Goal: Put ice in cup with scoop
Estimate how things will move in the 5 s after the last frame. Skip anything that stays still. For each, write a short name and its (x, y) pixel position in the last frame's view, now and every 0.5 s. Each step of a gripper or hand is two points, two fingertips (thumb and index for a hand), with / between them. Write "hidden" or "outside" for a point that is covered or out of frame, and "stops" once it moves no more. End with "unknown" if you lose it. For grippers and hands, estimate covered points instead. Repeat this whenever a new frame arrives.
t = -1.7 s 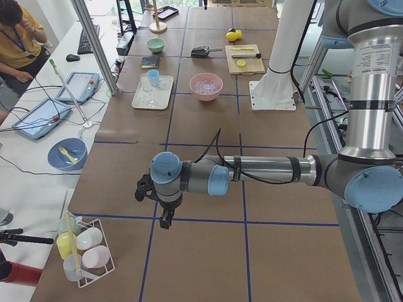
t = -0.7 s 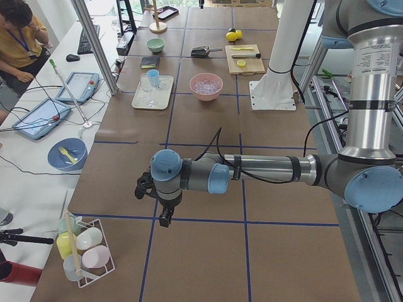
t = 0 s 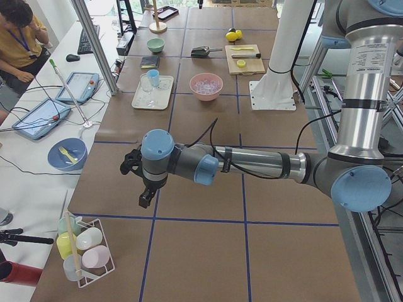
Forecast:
robot's left gripper: (147, 203)/(159, 183) (131, 178)/(148, 162) (139, 143)/(158, 136) (162, 121)/(180, 119) (186, 111)/(202, 110) (194, 107)/(209, 107) (199, 104)/(213, 104) stops
robot's right gripper: (202, 9)/(200, 4) (197, 8)/(196, 3) (195, 11)/(195, 6) (196, 14)/(194, 9) (196, 18)/(194, 13) (196, 19)/(194, 14) (197, 21)/(196, 16) (203, 29)/(203, 23) (212, 43)/(214, 36) (217, 51)/(218, 45) (217, 53)/(218, 48)

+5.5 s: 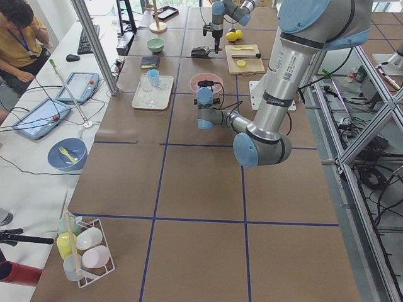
metal scoop: (203, 52) (203, 51) (203, 51) (204, 50) (204, 50) (209, 51) (212, 58) (213, 63) (213, 67) (213, 71) (212, 74)
robot's right gripper: (218, 53)/(218, 49) (218, 52)/(218, 50) (215, 49)/(214, 48) (214, 47)/(212, 45) (215, 43)/(213, 42) (221, 41)/(218, 40) (224, 46)/(222, 45) (226, 48)/(223, 47) (225, 52)/(222, 50) (225, 56)/(222, 55) (224, 59)/(221, 58)

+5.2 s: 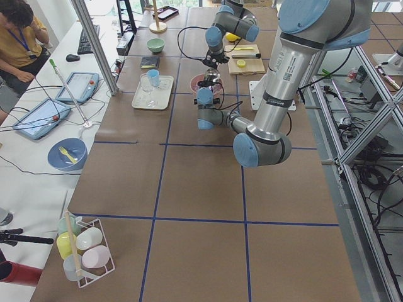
metal scoop: (212, 75) (210, 78) (209, 80) (207, 81) (204, 80) (197, 71) (190, 62) (183, 56) (174, 54) (164, 53) (162, 52)
hand on the left: (30, 75)/(33, 79) (30, 75)/(33, 79) (30, 75)/(33, 79) (30, 75)/(33, 79) (30, 75)/(34, 78) (32, 74)/(34, 78) (33, 73)/(35, 77) (34, 68)/(37, 72) (35, 56)/(39, 59) (36, 43)/(41, 46) (38, 39)/(43, 43)
hand on the right: (30, 23)/(28, 18) (30, 23)/(28, 18) (30, 23)/(28, 18) (30, 23)/(28, 18) (30, 22)/(28, 17) (30, 22)/(28, 17) (30, 21)/(28, 16) (30, 22)/(29, 19) (31, 28)/(32, 28) (32, 33)/(35, 38) (34, 34)/(38, 40)
robot's right gripper: (223, 62)/(220, 61) (221, 66)/(218, 65) (220, 70)/(217, 69) (219, 74)/(216, 72) (218, 74)/(215, 73) (216, 68)/(213, 67) (210, 58)/(207, 57) (197, 47)/(194, 45) (187, 43)/(185, 41) (180, 43)/(178, 41) (176, 42)/(174, 41)

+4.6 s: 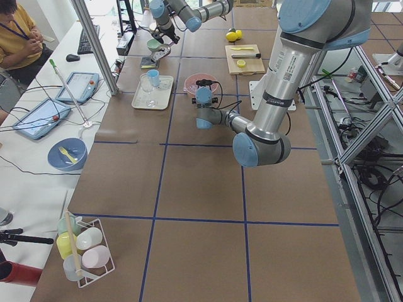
metal scoop: (162, 52) (162, 53) (162, 53) (161, 53) (161, 53) (161, 52) (162, 52) (162, 52) (159, 48) (157, 43) (160, 37)
hand on the left: (37, 40)/(42, 43) (38, 39)/(43, 42) (37, 48)/(40, 51) (28, 81)/(27, 86) (31, 74)/(32, 80) (38, 59)/(41, 63) (45, 44)/(50, 47) (45, 42)/(50, 45) (46, 35)/(51, 39) (47, 28)/(51, 32) (48, 22)/(52, 27)
hand on the right: (33, 35)/(36, 40) (35, 34)/(38, 40) (37, 35)/(41, 41) (39, 42)/(42, 48) (41, 41)/(44, 48) (42, 39)/(46, 45) (43, 37)/(48, 43) (43, 36)/(48, 42) (50, 28)/(55, 34) (57, 21)/(63, 26) (58, 19)/(63, 24)
robot's right gripper: (179, 42)/(176, 41) (176, 42)/(174, 41) (177, 40)/(175, 39) (175, 39)/(173, 38) (175, 39)/(173, 38) (175, 38)/(173, 37) (175, 36)/(173, 35) (176, 35)/(173, 34) (176, 35)/(173, 34) (175, 33)/(173, 32) (176, 30)/(175, 28)

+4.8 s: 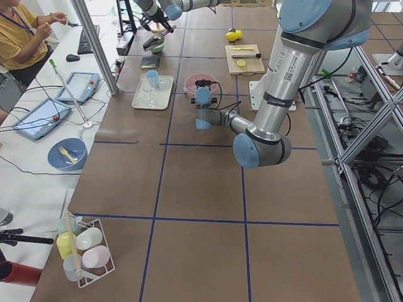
metal scoop: (156, 41) (166, 32) (179, 31) (193, 38) (204, 44) (204, 47) stops
hand on the left: (48, 24)/(52, 28) (49, 19)/(53, 24) (50, 18)/(54, 23) (49, 20)/(53, 24) (49, 21)/(53, 25) (48, 22)/(52, 26) (47, 24)/(51, 27) (46, 25)/(50, 29) (46, 29)/(50, 33) (46, 33)/(50, 38) (38, 32)/(43, 36)
hand on the right: (62, 16)/(67, 22) (53, 22)/(58, 27) (48, 25)/(53, 29) (47, 25)/(51, 28) (45, 25)/(50, 27) (44, 23)/(49, 26) (43, 22)/(49, 25) (42, 22)/(48, 26) (41, 24)/(47, 29) (40, 27)/(46, 33) (43, 37)/(50, 42)
robot's left gripper: (197, 102)/(211, 102) (197, 102)/(211, 102) (197, 102)/(211, 102) (197, 102)/(211, 102) (198, 104)/(212, 104) (198, 104)/(212, 104) (198, 104)/(212, 104) (198, 103)/(212, 103) (195, 104)/(210, 104) (189, 109)/(203, 108) (171, 118)/(187, 117)
robot's right gripper: (175, 31)/(173, 30) (183, 28)/(182, 26) (203, 28)/(203, 26) (214, 39)/(214, 37) (222, 46)/(222, 43) (222, 50)/(222, 48) (221, 52)/(221, 47) (211, 49)/(211, 40) (197, 31)/(196, 23) (193, 16)/(192, 8) (201, 12)/(199, 5)

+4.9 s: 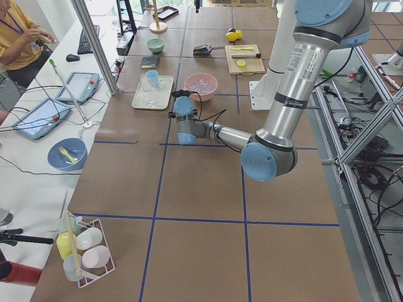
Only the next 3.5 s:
hand on the left: (38, 30)/(43, 35) (39, 41)/(44, 45) (39, 51)/(45, 55) (40, 60)/(45, 62) (31, 56)/(35, 59) (20, 50)/(23, 54) (17, 51)/(20, 57) (17, 53)/(20, 59)
hand on the right: (44, 36)/(51, 42) (40, 42)/(46, 47) (38, 47)/(43, 53) (42, 55)/(45, 60) outside outside outside outside
robot's left gripper: (175, 116)/(190, 115) (155, 134)/(171, 130) (132, 158)/(149, 148) (122, 201)/(137, 181) (153, 233)/(161, 209) (161, 228)/(166, 204) (157, 225)/(163, 200) (155, 224)/(162, 200)
robot's right gripper: (199, 13)/(198, 6) (207, 8)/(207, 2) (209, 7)/(209, 1) stops

